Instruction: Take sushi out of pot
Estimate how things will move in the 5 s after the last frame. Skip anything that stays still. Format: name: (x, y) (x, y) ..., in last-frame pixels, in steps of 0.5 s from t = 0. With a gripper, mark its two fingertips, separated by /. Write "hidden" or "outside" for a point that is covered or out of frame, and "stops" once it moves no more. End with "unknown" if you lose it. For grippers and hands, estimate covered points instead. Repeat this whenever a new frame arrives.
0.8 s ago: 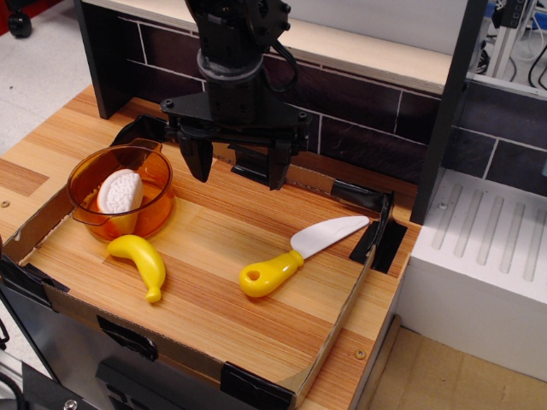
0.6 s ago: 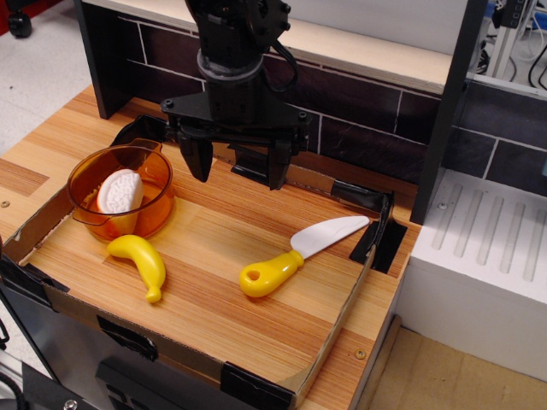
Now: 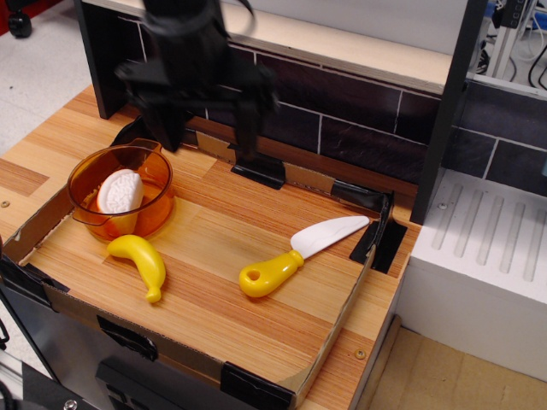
white and orange toy sushi: (121, 200) (121, 200) (121, 200) (121, 200) (121, 200) (118, 199) (118, 199) (121, 199) (103, 128) (105, 91) (174, 150)
black robot gripper: (172, 151)/(247, 158) (100, 131)/(172, 132) (66, 143)/(131, 143) (63, 157)/(125, 158) (71, 171)/(132, 169) (81, 185)/(142, 185) (90, 193)/(144, 194) (96, 192)/(138, 192) (76, 122)/(120, 115) (74, 85)/(124, 74) (146, 141)/(195, 137)

